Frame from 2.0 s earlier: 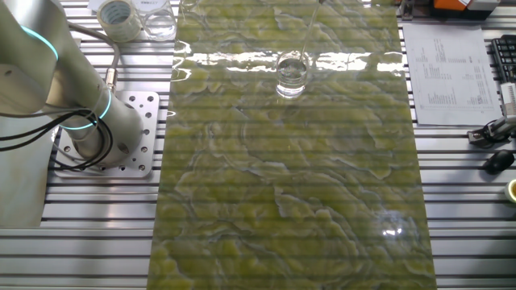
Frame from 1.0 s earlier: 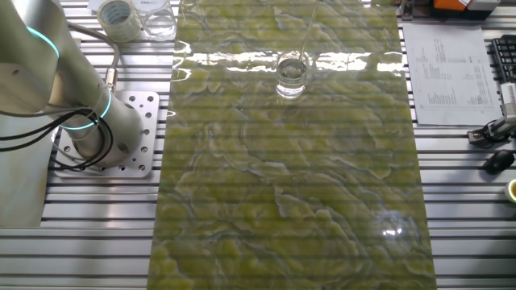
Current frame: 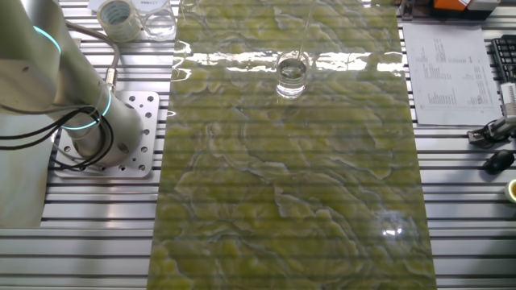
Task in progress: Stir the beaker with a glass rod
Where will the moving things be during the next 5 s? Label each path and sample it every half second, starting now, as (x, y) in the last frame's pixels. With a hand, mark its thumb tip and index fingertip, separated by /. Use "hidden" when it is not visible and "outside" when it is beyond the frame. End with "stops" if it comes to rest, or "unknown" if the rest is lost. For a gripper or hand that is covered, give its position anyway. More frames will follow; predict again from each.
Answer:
human hand: outside outside (298, 6)/(307, 17) (299, 14)/(309, 32) (302, 15)/(306, 34) (300, 15)/(304, 34) (298, 16)/(303, 35) (300, 18)/(305, 36) (299, 19)/(307, 33) (296, 20)/(306, 32) (293, 20)/(303, 33)

